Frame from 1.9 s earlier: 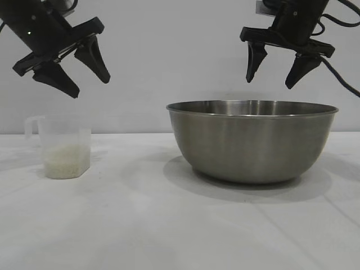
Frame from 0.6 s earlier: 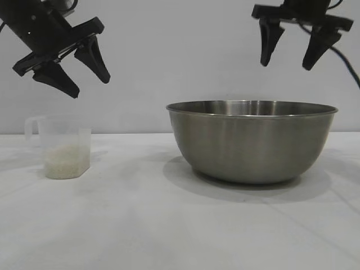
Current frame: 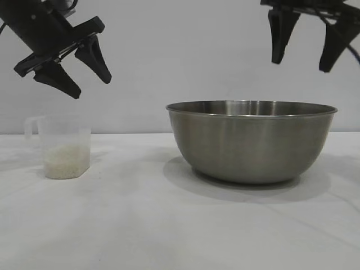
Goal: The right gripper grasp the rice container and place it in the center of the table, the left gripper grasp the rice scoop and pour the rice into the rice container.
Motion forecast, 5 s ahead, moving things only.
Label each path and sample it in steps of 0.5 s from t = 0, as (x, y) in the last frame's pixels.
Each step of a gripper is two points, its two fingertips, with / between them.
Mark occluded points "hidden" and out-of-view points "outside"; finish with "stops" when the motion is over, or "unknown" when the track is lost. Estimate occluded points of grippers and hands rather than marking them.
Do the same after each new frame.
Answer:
stainless steel bowl: (252, 141) (244, 140) (237, 139) (209, 138) (189, 141) (187, 144) stops
right gripper: (276, 62)/(325, 71) (284, 87)/(316, 93) (292, 112)/(307, 116) (274, 123)/(283, 125) (245, 127)/(268, 135) (259, 103)/(292, 113) (299, 59)/(334, 65) (350, 2)/(359, 7) outside outside outside

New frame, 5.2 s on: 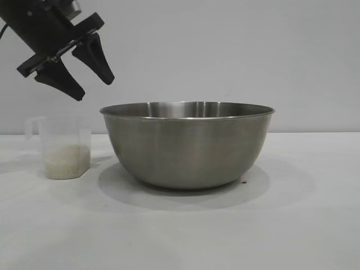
left gripper: (81, 98)/(111, 82) (43, 80)/(79, 56) outside outside outside outside outside outside outside outside outside

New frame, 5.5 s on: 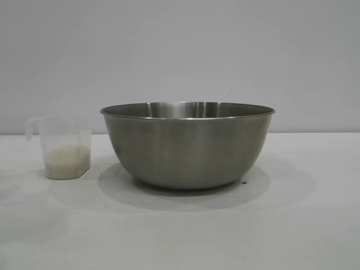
clear plastic measuring cup: (64, 146) (64, 146) (64, 146) (64, 146) (66, 146) (67, 146) (86, 67) (126, 20) (149, 30) (156, 42) (161, 45)
left gripper: outside outside (26, 134)/(11, 115) (35, 137)/(23, 122) (47, 137)/(42, 128) (49, 124)/(48, 122) (64, 52)/(73, 45) (113, 2)/(118, 2) (156, 3)/(159, 0) (167, 9)/(173, 3) (174, 15)/(183, 8)

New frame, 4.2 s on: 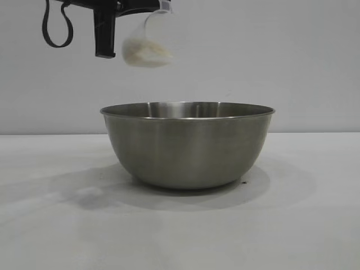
clear plastic measuring cup: (153, 40) (159, 44) (161, 44) (159, 42) (159, 39) (159, 32) (144, 24) (102, 38) (68, 80) (58, 128) (59, 145)
left gripper: (164, 6)/(168, 0) (170, 12)/(178, 6) (177, 15)/(185, 8) (180, 15)/(186, 8) (180, 12)/(187, 5) (172, 5)/(179, 2) (148, 1)/(151, 0) (104, 16)/(103, 13) (74, 61)/(71, 56) (61, 110)/(59, 106) (53, 132)/(47, 124)

